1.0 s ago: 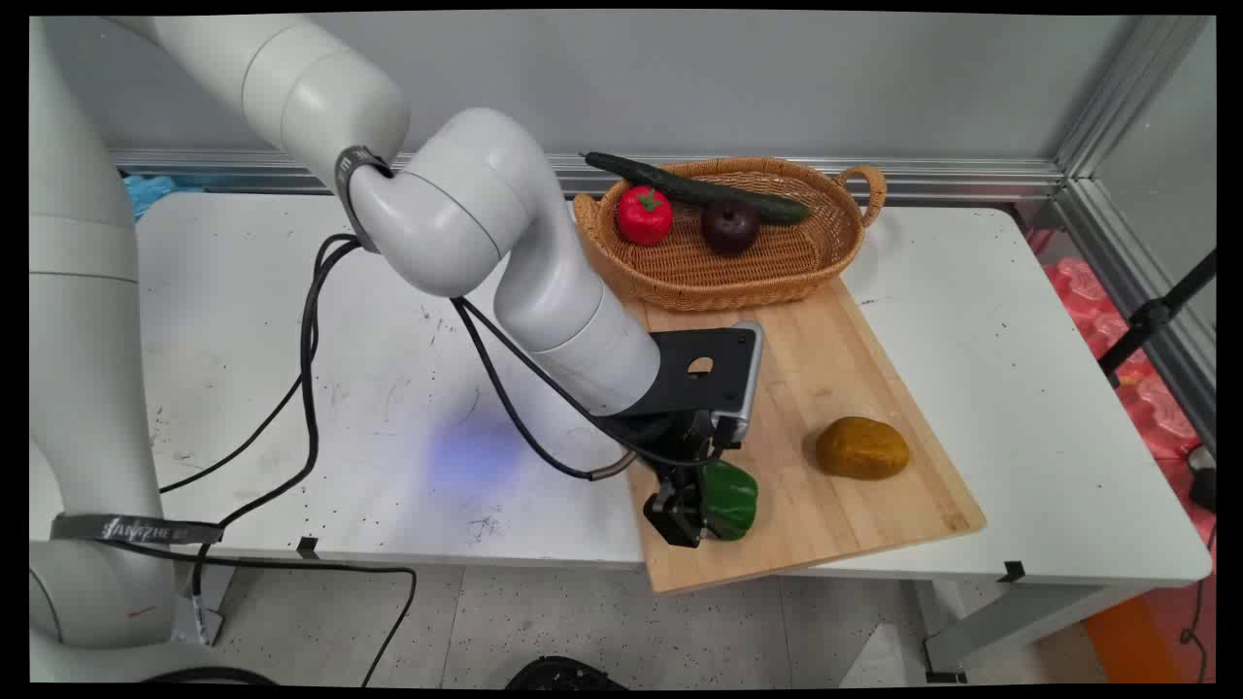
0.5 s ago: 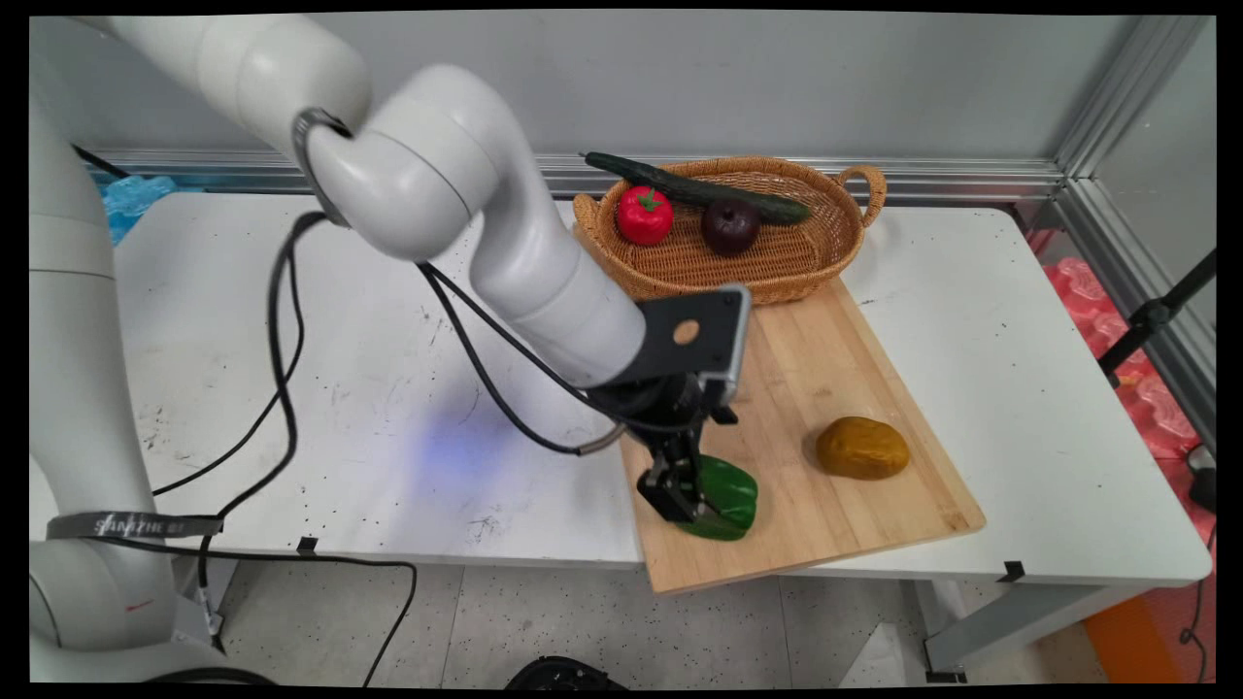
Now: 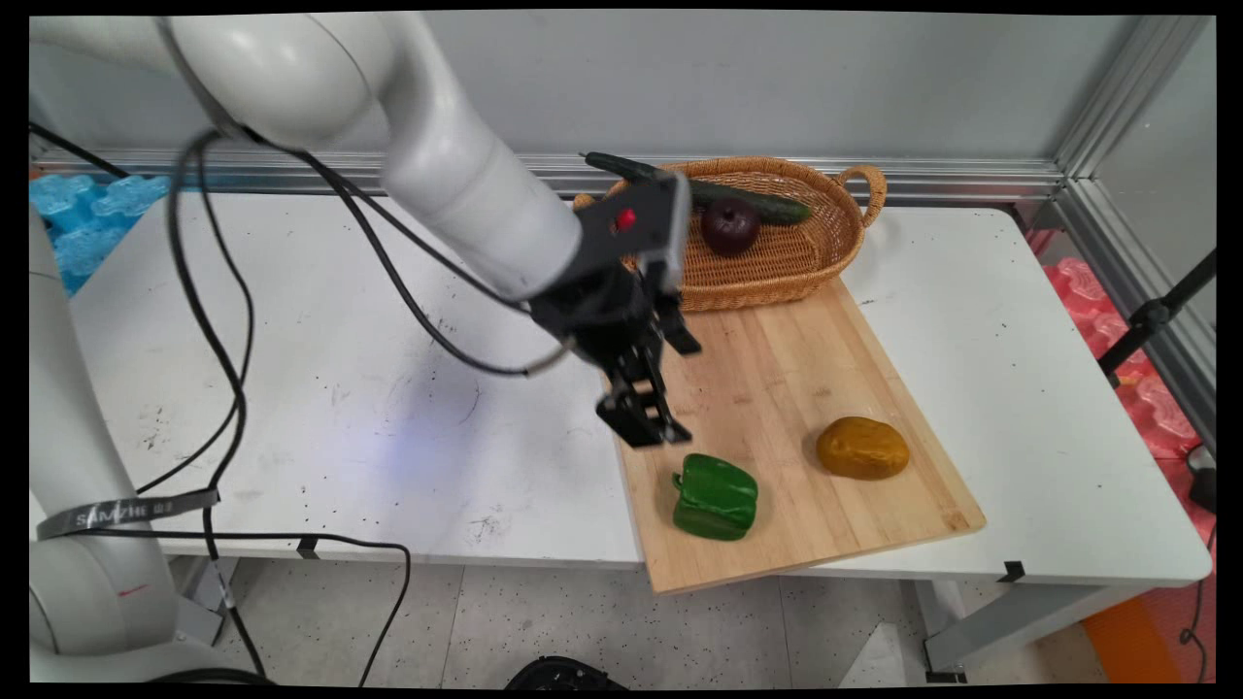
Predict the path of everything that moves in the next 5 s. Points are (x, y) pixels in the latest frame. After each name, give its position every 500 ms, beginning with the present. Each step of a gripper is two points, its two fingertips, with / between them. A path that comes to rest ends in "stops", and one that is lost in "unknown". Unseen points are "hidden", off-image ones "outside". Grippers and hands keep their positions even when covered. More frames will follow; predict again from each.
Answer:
black robot gripper: (684, 439)/(697, 349) (634, 348)/(634, 267) (587, 256)/(577, 188) (588, 192)/(569, 130) (621, 157)/(602, 93) (664, 170)/(651, 106) (686, 190)/(684, 128) (690, 203)/(691, 149) (690, 216)/(695, 168) (683, 229)/(694, 184) (685, 222)/(692, 194)

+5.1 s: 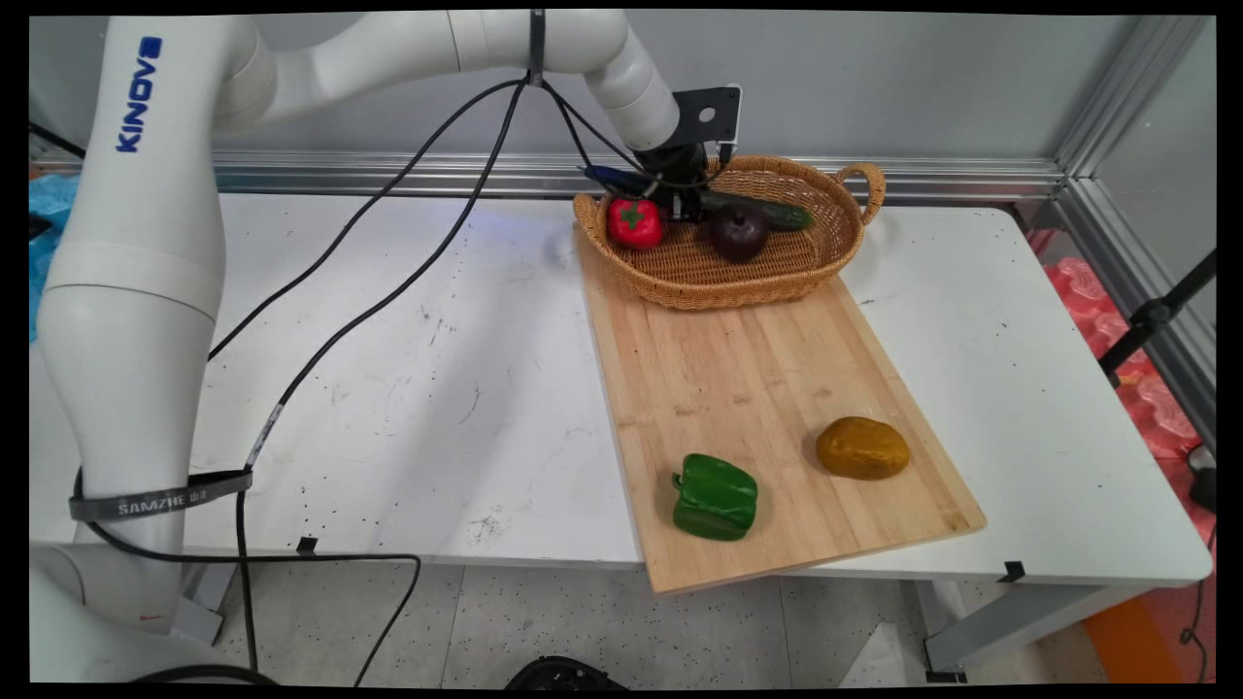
long green cucumber: (703, 200) (702, 170) (700, 139) (699, 112) (691, 132) (684, 153) (691, 188) (724, 245) (747, 300) (755, 340) (757, 370)
black robot gripper: (686, 219)/(691, 196) (685, 190)/(689, 166) (684, 160)/(688, 135) (683, 134)/(685, 108) (681, 156)/(680, 127) (678, 179)/(675, 146) (688, 215)/(685, 180) (720, 271)/(721, 236) (746, 326)/(747, 293) (752, 363)/(755, 333) (750, 388)/(754, 362)

